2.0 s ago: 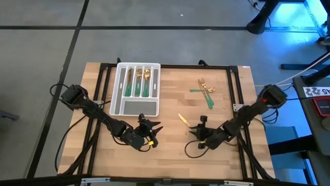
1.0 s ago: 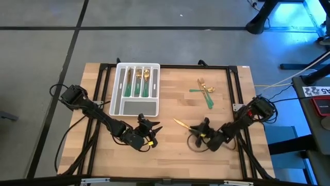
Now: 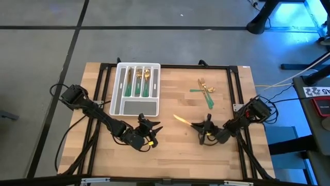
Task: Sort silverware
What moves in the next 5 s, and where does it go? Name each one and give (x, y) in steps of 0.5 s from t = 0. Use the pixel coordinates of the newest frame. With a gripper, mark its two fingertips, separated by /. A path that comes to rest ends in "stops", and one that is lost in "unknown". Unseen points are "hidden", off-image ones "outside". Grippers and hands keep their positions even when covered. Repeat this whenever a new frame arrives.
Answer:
gold knife with green handle: (190, 124) (189, 123) (188, 122) (188, 120) (188, 120) (184, 121) (187, 121) (186, 119) stops
robot's left gripper: (161, 122)/(163, 126) (173, 125)/(175, 129) (185, 114)/(186, 120) (187, 121)/(187, 123) (187, 118)/(187, 118) (187, 124)/(187, 124) (182, 130)/(182, 130) (179, 133)/(179, 133) (183, 119)/(183, 119) (181, 111)/(181, 111) (183, 111)/(183, 111)
robot's right gripper: (191, 125)/(191, 124) (191, 125)/(191, 123) (190, 125)/(190, 124) (190, 122)/(191, 121) (190, 123)/(190, 122) (187, 124)/(188, 123) (184, 127)/(185, 124) (179, 128)/(182, 122) (187, 121)/(190, 116) (183, 121)/(189, 114) (182, 122)/(182, 117)

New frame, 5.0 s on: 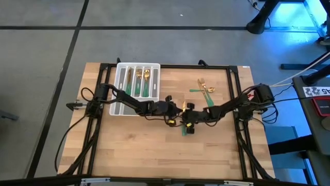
gold knife with green handle: (184, 118) (184, 115) (184, 112) (184, 117) (188, 132) (190, 143) (190, 151) (191, 158) (187, 152) (184, 145) (184, 144)
robot's left gripper: (183, 111)/(183, 111) (182, 104)/(182, 104) (179, 118)/(179, 118) (183, 127)/(183, 127) (185, 117)/(185, 117) (184, 115)/(184, 115) (184, 115)/(184, 115) (184, 122)/(184, 122) (183, 124)/(183, 124) (177, 117)/(177, 117) (175, 118)/(175, 118)
robot's right gripper: (182, 122)/(182, 117) (179, 113)/(178, 108) (182, 115)/(184, 110) (184, 124)/(186, 119) (192, 130)/(194, 125) (188, 140)/(190, 132) (186, 141)/(188, 133) (190, 159)/(187, 152) (185, 145)/(185, 140) stops

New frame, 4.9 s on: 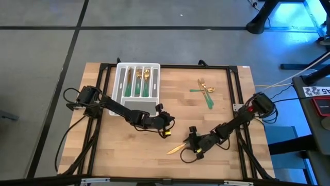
gold knife with green handle: (184, 145) (186, 142) (185, 135) (183, 127) (183, 127) (183, 128) (183, 127) (184, 128) stops
robot's left gripper: (175, 118)/(175, 118) (175, 119)/(175, 119) (176, 130)/(176, 133) (177, 125)/(178, 133) (175, 124)/(176, 132) (174, 124)/(176, 132) (175, 128)/(176, 136) (175, 123)/(176, 131) (174, 127)/(175, 132) (174, 131)/(174, 131) (178, 127)/(178, 127)
robot's right gripper: (185, 147)/(184, 141) (188, 140)/(188, 139) (185, 130)/(185, 129) (183, 127)/(183, 126) (182, 128)/(182, 128) (181, 131)/(181, 128) (184, 132)/(185, 128) (184, 131)/(184, 130) (184, 133)/(183, 132) (189, 133)/(189, 127) (189, 130)/(190, 129)

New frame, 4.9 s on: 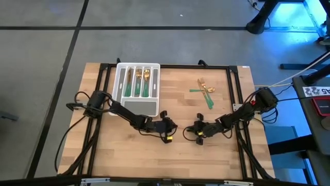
gold knife with green handle: (185, 129) (186, 127) (185, 126) (183, 127) (181, 128) (179, 128) (179, 127) (178, 127) (177, 124) stops
robot's left gripper: (178, 127)/(178, 127) (178, 125)/(179, 131) (165, 118)/(169, 126) (165, 128)/(167, 136) (175, 125)/(175, 134) (182, 126)/(181, 135) (183, 132)/(183, 132) (179, 126)/(179, 126) (180, 123)/(180, 123) stops
robot's right gripper: (189, 130)/(189, 129) (189, 130)/(189, 130) (186, 119)/(186, 119) (180, 129)/(180, 128) (179, 130)/(179, 130) (178, 128)/(178, 128) (176, 131)/(176, 130) (175, 129)/(175, 123) (174, 127)/(174, 125) stops

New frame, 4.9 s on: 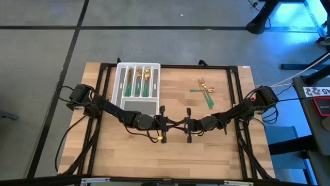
gold knife with green handle: (177, 123) (176, 120) (175, 118) (175, 119) (176, 120) (176, 120) (177, 120) (150, 114) (131, 88) (129, 82) (129, 82)
robot's left gripper: (180, 123)/(180, 123) (179, 122)/(179, 125) (172, 121)/(173, 127) (175, 122)/(176, 127) (170, 121)/(171, 127) (175, 120)/(176, 127) (177, 124)/(177, 124) (165, 118)/(165, 118) (127, 94)/(127, 94) (123, 90)/(123, 90) (123, 91)/(124, 91)
robot's right gripper: (173, 127)/(173, 124) (172, 122)/(172, 122) (173, 119)/(173, 119) (173, 120)/(173, 120) (173, 121)/(173, 121) (173, 122)/(173, 122) (173, 123)/(173, 122) (176, 119)/(177, 113) (180, 120)/(181, 113) (179, 123)/(180, 116) (180, 128)/(180, 121)

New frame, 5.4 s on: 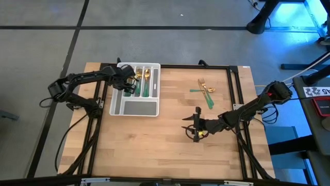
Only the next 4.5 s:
gold knife with green handle: (205, 94) (205, 94) (205, 94) (196, 106) (190, 115) (189, 117) (189, 117) (189, 117) (188, 118) (186, 117)
gold fork with green handle: (207, 92) (207, 92) (207, 92) (200, 101) (195, 109) (195, 114) (195, 113) (195, 113) (193, 112) (192, 114)
gold spoon with green handle: (203, 90) (203, 90) (203, 90) (196, 100) (191, 108) (190, 111) (191, 111) (191, 111) (189, 113) (188, 114)
robot's left gripper: (122, 88)/(127, 90) (149, 89)/(152, 93) (161, 107)/(163, 112) (162, 110)/(165, 115) stops
robot's right gripper: (181, 127)/(182, 120) (201, 104)/(205, 100) (200, 92)/(204, 89) (198, 97)/(202, 94) (190, 109)/(193, 104) (199, 115)/(202, 110) (194, 116)/(199, 113) (196, 115)/(198, 113) (198, 115)/(198, 115) (186, 114)/(186, 114)

